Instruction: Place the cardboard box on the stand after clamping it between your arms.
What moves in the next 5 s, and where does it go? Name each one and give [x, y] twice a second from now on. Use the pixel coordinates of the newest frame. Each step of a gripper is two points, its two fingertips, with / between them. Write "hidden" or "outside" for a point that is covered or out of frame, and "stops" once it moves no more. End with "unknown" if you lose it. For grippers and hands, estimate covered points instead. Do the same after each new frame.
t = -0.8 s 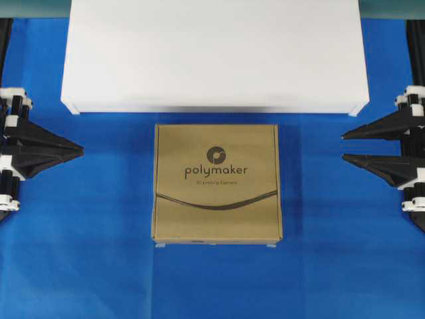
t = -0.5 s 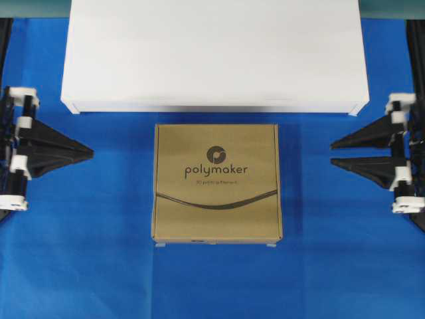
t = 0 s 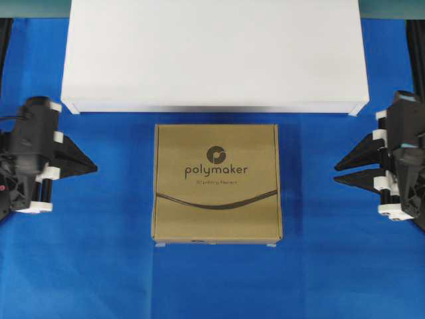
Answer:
brown cardboard box: [216, 184] [216, 184] [216, 184] [216, 184] [216, 184] [216, 184] [217, 180] [220, 164] [220, 156] [219, 147] [217, 122]
robot's left gripper: [100, 164]/[100, 169] [102, 164]/[100, 176] [119, 153]/[114, 198] [141, 158]/[138, 200] [161, 156]/[159, 197] [166, 156]/[165, 197] [168, 151]/[167, 192] [166, 126]/[165, 174] [161, 110]/[160, 162] [164, 105]/[163, 157] [163, 83]/[163, 134]
robot's right gripper: [331, 173]/[331, 170] [331, 190]/[332, 169] [324, 200]/[328, 159] [295, 202]/[300, 162] [270, 202]/[274, 163] [265, 202]/[269, 163] [267, 199]/[271, 160] [277, 185]/[281, 139] [280, 178]/[284, 130] [279, 173]/[284, 125] [272, 141]/[277, 93]

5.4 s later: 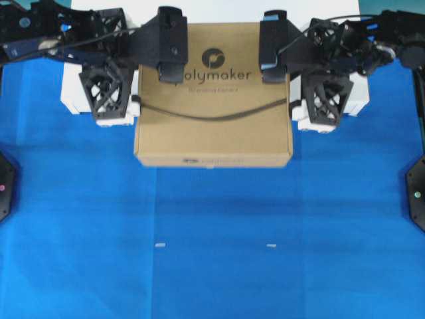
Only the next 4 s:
brown cardboard box: [213, 95] [215, 53] [217, 29] [219, 29] [218, 35] [218, 42] stops
robot's left gripper: [164, 63]/[164, 111] [164, 18]/[168, 64] outside/[182, 32] outside/[184, 30] [171, 2]/[178, 43] [157, 10]/[166, 51] outside/[134, 42] [115, 31]/[127, 81] unknown
robot's right gripper: [268, 112]/[274, 66] [266, 70]/[270, 27] [269, 46]/[274, 7] [268, 50]/[271, 12] [268, 56]/[272, 21] [277, 56]/[284, 21] [309, 51]/[321, 16] [331, 73]/[348, 32] unknown

